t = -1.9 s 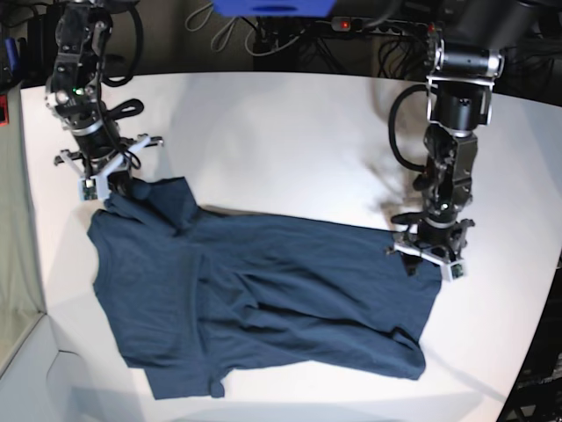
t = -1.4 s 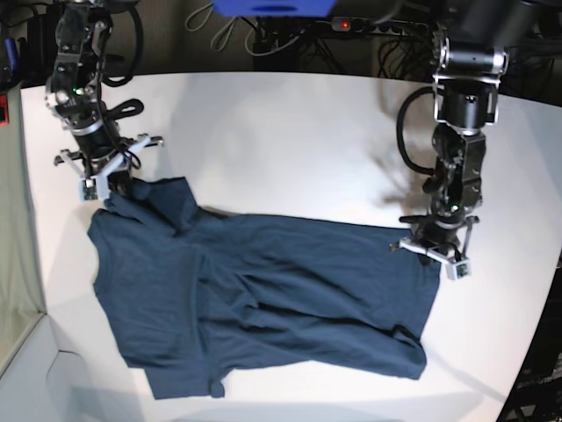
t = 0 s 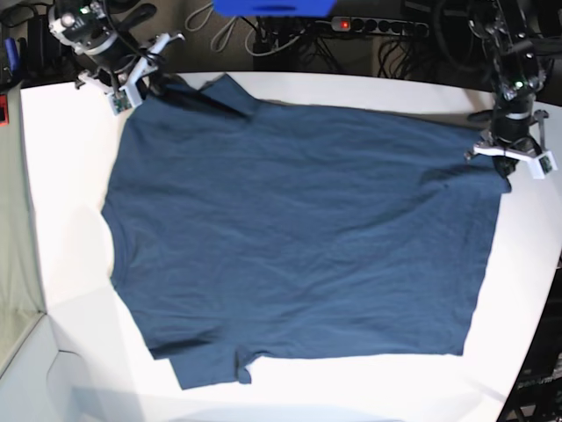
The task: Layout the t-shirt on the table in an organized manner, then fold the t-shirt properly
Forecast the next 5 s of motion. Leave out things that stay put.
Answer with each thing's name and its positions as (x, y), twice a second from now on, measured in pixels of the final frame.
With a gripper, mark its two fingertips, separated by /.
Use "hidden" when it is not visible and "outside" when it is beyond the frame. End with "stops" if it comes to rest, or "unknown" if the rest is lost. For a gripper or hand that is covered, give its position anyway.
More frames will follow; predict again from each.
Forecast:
blue t-shirt: (292, 229) (292, 229) (292, 229) (292, 229) (292, 231) (292, 233) (293, 235) (294, 233) (294, 230) (296, 240) (295, 245)
robot's left gripper: (502, 174)/(501, 174) (484, 156)/(484, 157) (503, 161)/(483, 169) (525, 204)/(500, 219) (475, 214)/(456, 228) (471, 236)/(451, 248) (481, 258)/(458, 269) (475, 177)/(452, 186) (499, 182)/(478, 193) (503, 196)/(480, 205) (484, 160)/(461, 169)
robot's right gripper: (166, 91)/(151, 97) (136, 82)/(112, 93) (120, 156)/(95, 165) (164, 180)/(144, 189) (162, 197)/(161, 198) (152, 219)/(151, 219) (147, 264)/(146, 264) (165, 200)/(164, 200) (179, 158)/(178, 159) (178, 200)/(177, 201) (145, 250)/(144, 250)

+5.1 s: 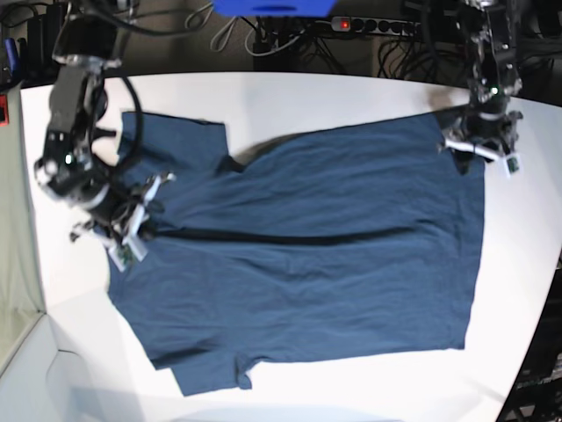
blue t-shirt: (294, 245) (294, 242) (295, 239) (295, 236) (296, 234) (296, 232) stops
robot's left gripper: (481, 164)/(459, 173) (500, 192)/(478, 201) (448, 167)/(448, 167) (479, 151)/(478, 151) (484, 166)/(484, 166) (487, 176)/(482, 177) (487, 176)/(482, 177) (535, 154)/(511, 165) (530, 118)/(508, 129) (530, 133)/(509, 144) (513, 139)/(504, 143)
robot's right gripper: (153, 237)/(152, 238) (166, 162)/(165, 163) (166, 164)/(165, 165) (168, 164)/(167, 164) (175, 137)/(174, 138) (185, 97)/(169, 105) (215, 68)/(200, 79) (158, 100)/(142, 107) (138, 110)/(121, 116) stops

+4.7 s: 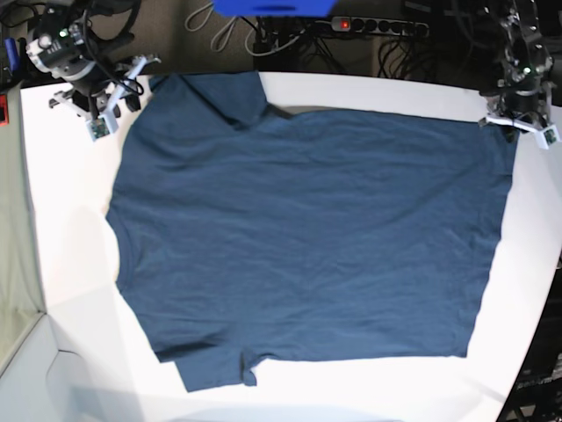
blue t-shirt: (298, 230) (298, 230) (298, 230) (298, 230) (298, 231) (297, 233) (296, 245) (295, 261) (295, 273) stops
robot's left gripper: (516, 136)/(505, 142) (509, 141)/(507, 141) (508, 140)/(507, 141) (508, 140)/(507, 141) (508, 140)/(507, 141) (512, 162)/(511, 163) (519, 211)/(518, 212) (549, 229)/(548, 229) (517, 235)/(516, 236) (507, 251)/(506, 252) (497, 258)/(496, 259)
robot's right gripper: (138, 109)/(121, 115) (135, 118)/(119, 123) (175, 102)/(143, 115) (179, 108)/(147, 119) (164, 113)/(162, 113) (152, 150)/(151, 150) (138, 186)/(136, 187) (147, 201)/(145, 201) (142, 228)/(140, 229) (143, 238)/(142, 238) (143, 250)/(142, 250)

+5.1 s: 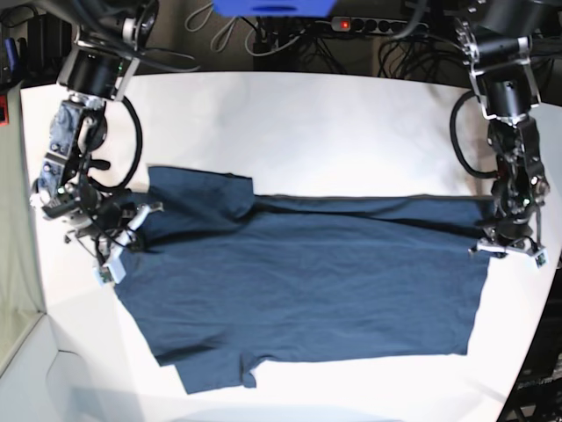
blue t-shirt: (292, 273) (292, 273) (292, 273) (292, 274) (292, 274) (292, 274) (293, 273) (292, 270) (292, 267) (291, 264) (290, 255)
robot's left gripper: (500, 255)/(496, 257) (518, 236)/(486, 257) (513, 210)/(481, 229) (491, 219)/(479, 225) (491, 216)/(480, 221) (492, 214)/(481, 220) (493, 211)/(481, 217) (493, 211)/(482, 217) (493, 211)/(482, 217) (490, 200)/(487, 201) (510, 242)/(508, 243)
robot's right gripper: (144, 248)/(141, 249) (141, 222)/(110, 231) (134, 174)/(103, 180) (155, 164)/(124, 170) (181, 169)/(150, 178) (168, 183)/(166, 184) (163, 268)/(160, 269) (155, 230)/(123, 238) (147, 203)/(117, 209) (127, 192)/(124, 193) (96, 243)/(93, 244)

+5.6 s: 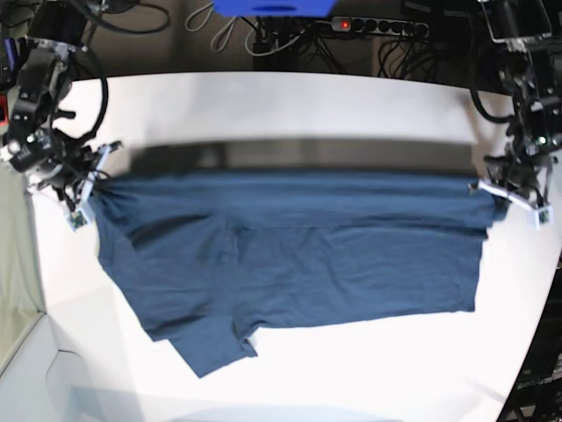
blue t-shirt: (287, 251) (287, 207) (287, 193) stops
robot's left gripper: (499, 201)/(497, 202) (493, 139)/(491, 139) (495, 130)/(493, 131) (511, 121)/(490, 127) outside outside outside/(551, 246) outside/(548, 243) (533, 238)/(498, 262) (504, 253)/(466, 269) (483, 274)/(441, 279)
robot's right gripper: (99, 189)/(96, 190) (118, 117)/(115, 118) (115, 103)/(112, 105) (108, 98)/(80, 108) (71, 202)/(43, 209) (139, 275)/(114, 279) (143, 278)/(120, 281) (137, 272)/(114, 270) (138, 267)/(136, 267) stops

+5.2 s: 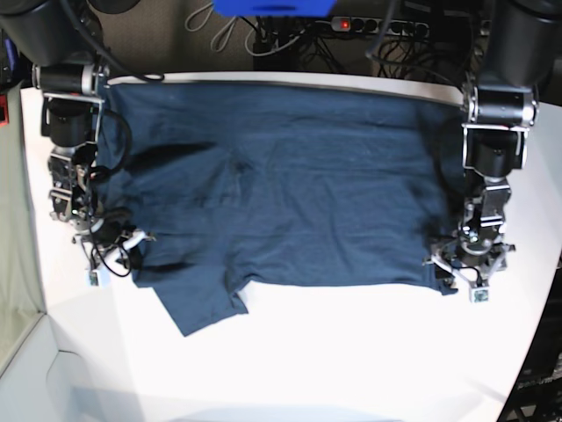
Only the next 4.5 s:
blue t-shirt: (287, 190) (287, 190) (287, 190) (289, 190) (290, 191) (290, 191) (289, 191) (289, 191) (291, 184) (290, 170)
robot's left gripper: (473, 273)/(445, 277) (457, 271)/(457, 271) (456, 272)/(455, 272) (483, 276)/(483, 276) (483, 264)/(477, 265) (496, 264)/(462, 275) (459, 267)/(441, 270) (447, 273)/(446, 273) (478, 272)/(477, 273) (492, 241)/(491, 241)
robot's right gripper: (139, 263)/(137, 263) (139, 264)/(137, 264) (144, 280)/(142, 280) (142, 268)/(140, 269) (144, 263)/(141, 263) (144, 259)/(142, 260) (143, 259)/(141, 259) (142, 264)/(140, 265) (127, 264)/(125, 264) (122, 222)/(119, 223)

